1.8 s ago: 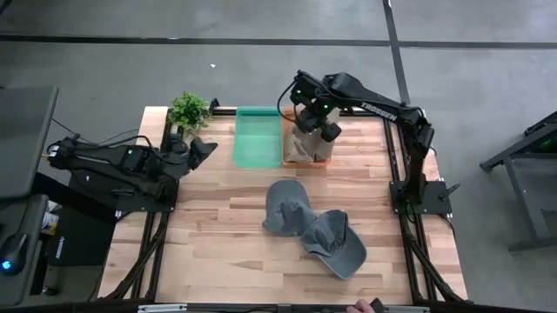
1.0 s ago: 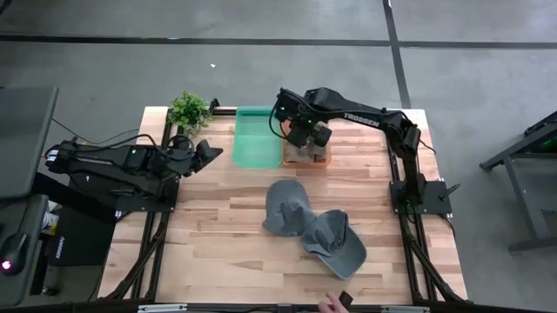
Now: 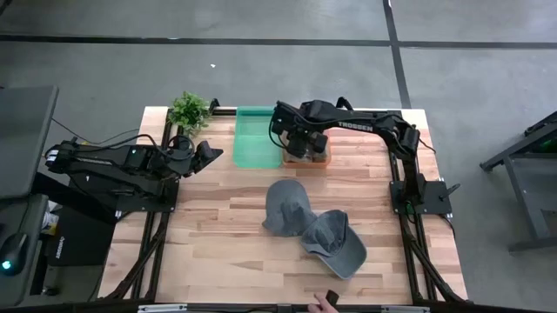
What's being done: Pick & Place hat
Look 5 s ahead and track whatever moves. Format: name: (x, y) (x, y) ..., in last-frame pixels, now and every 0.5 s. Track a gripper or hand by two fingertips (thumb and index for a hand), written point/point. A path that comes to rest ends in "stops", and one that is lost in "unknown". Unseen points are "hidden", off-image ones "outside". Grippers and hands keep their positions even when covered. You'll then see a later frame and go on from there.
hand on the right: (309, 306)/(316, 294) (312, 302)/(319, 292) (313, 300)/(321, 288) (312, 303)/(321, 287) (305, 306)/(325, 290) (300, 308)/(329, 292) (301, 308)/(333, 292) (305, 311)/(340, 296) outside outside outside
robot's right gripper: (292, 142)/(292, 142) (297, 144)/(297, 144) (295, 143)/(295, 143) (294, 147)/(294, 147) (294, 148)/(292, 147) (296, 149)/(290, 144) (297, 146)/(290, 140) (298, 139)/(291, 132) (300, 141)/(296, 131) (302, 144)/(302, 132) (306, 151)/(310, 141)

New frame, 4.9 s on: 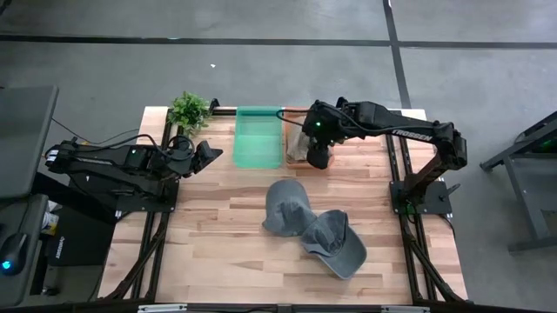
robot's left gripper: (215, 157)/(223, 151) (215, 157)/(223, 151) (225, 166)/(235, 161) (227, 178)/(237, 174) (232, 197)/(240, 200) (238, 191)/(244, 206) stops
robot's right gripper: (307, 147)/(311, 137) (314, 161)/(318, 152) (326, 172)/(330, 163) (338, 185)/(342, 176) (345, 196)/(350, 190) (347, 199)/(352, 193) (345, 207)/(350, 202) (340, 216)/(346, 212) (335, 226)/(341, 221) (336, 227)/(339, 224) (338, 225)/(338, 225)

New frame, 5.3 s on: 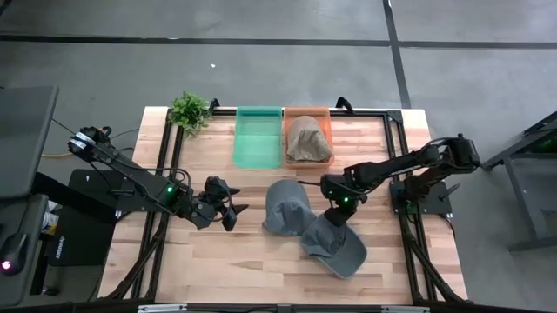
blue-gray cap: (334, 243) (337, 233) (339, 222) (333, 205) (315, 177) (304, 152) (299, 143) (293, 133) (292, 120) (288, 116) (284, 115)
robot's left gripper: (241, 193)/(248, 206) (243, 195)/(250, 207) (243, 196)/(250, 207) (248, 198)/(254, 208) (249, 200)/(256, 206) (250, 198)/(256, 198) (254, 189)/(258, 185) (267, 172)/(266, 162) (268, 151)/(259, 137) (266, 143)/(261, 140) (252, 127)/(263, 140)
robot's right gripper: (338, 225)/(339, 225) (340, 216)/(340, 215) (342, 212)/(342, 211) (340, 191)/(340, 191) (333, 161)/(333, 161) (324, 136)/(324, 135) (319, 124)/(319, 124) (313, 118)/(313, 117) (315, 101)/(316, 101) (313, 94)/(313, 93) (309, 93)/(309, 92)

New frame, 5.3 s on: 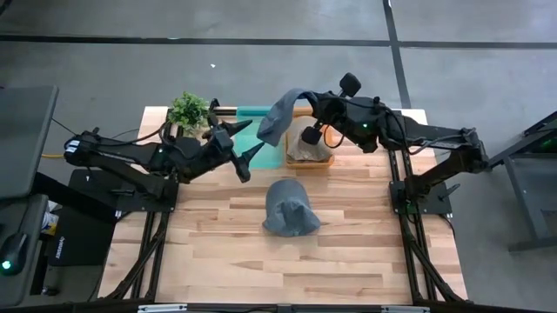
blue-gray cap: (282, 114) (276, 122) (274, 126) (274, 126) (274, 126) (274, 126) (274, 126) (276, 132) (280, 132) (278, 134) (267, 138)
robot's left gripper: (253, 123)/(264, 141) (265, 124)/(276, 142) (266, 116)/(280, 131) (265, 112)/(279, 127) (267, 114)/(279, 127) (269, 120)/(269, 120) stops
robot's right gripper: (304, 94)/(304, 93) (293, 101)/(293, 101) (290, 107)/(290, 106) (290, 108)/(290, 108) (290, 108)/(290, 108) (290, 108)/(290, 108) (290, 109)/(290, 108) (288, 111)/(292, 105) (302, 100)/(309, 90) (300, 104)/(307, 94) (299, 109)/(306, 98)

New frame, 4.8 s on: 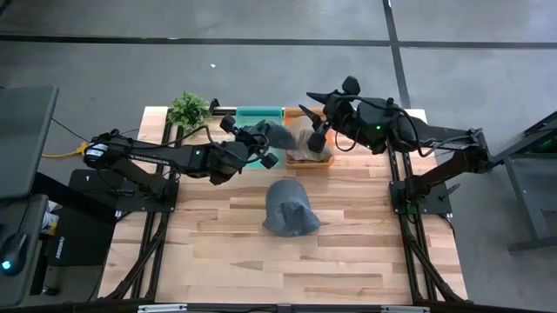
blue-gray cap: (270, 138) (262, 138) (271, 124) (261, 105) (253, 96) (257, 111) (262, 138) stops
hand on the left: outside outside outside (208, 305)/(191, 297) (212, 296)/(196, 289) (223, 298)/(205, 294) (226, 305)/(207, 306) outside outside outside outside
robot's left gripper: (267, 122)/(267, 122) (265, 117)/(265, 117) (262, 102)/(262, 102) (258, 87)/(258, 87) (258, 84)/(258, 84) (266, 94)/(266, 94) (267, 97)/(267, 97) (265, 121)/(265, 121) (251, 135)/(251, 135) (251, 146)/(251, 146) (255, 153)/(255, 153)
robot's right gripper: (300, 105)/(306, 95) (301, 115)/(308, 104) (304, 126)/(310, 116) (304, 126)/(310, 116) (305, 126)/(311, 116) (307, 125)/(313, 116) (308, 122)/(315, 113) (302, 141)/(307, 133) (298, 129)/(300, 128) (296, 128)/(296, 128) (301, 121)/(301, 121)

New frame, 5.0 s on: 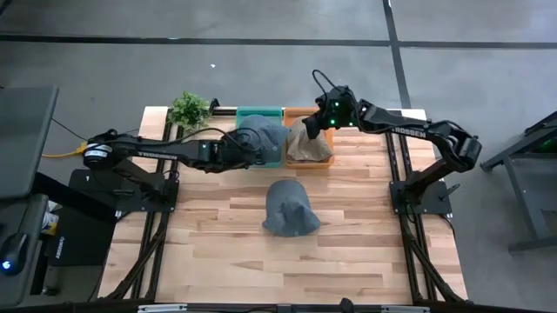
hand on the right: outside outside outside outside (338, 304)/(349, 294) (324, 305)/(343, 295) (310, 306)/(337, 296) (309, 309)/(335, 302) outside outside outside
robot's left gripper: (255, 153)/(255, 153) (258, 152)/(258, 152) (266, 156)/(267, 156) (274, 161)/(274, 161) (277, 162)/(277, 162) (275, 164)/(275, 164) (272, 168)/(272, 168) (253, 179)/(253, 179) (233, 182)/(233, 182) (227, 186)/(227, 186) (227, 187)/(227, 187)
robot's right gripper: (301, 121)/(301, 121) (294, 122)/(294, 122) (293, 120)/(293, 120) (289, 119)/(289, 119) (293, 121)/(293, 121) (295, 129)/(293, 123) (285, 135)/(281, 126) (282, 130)/(281, 129) (272, 127)/(272, 127) (268, 132)/(268, 132) (267, 142)/(267, 142)

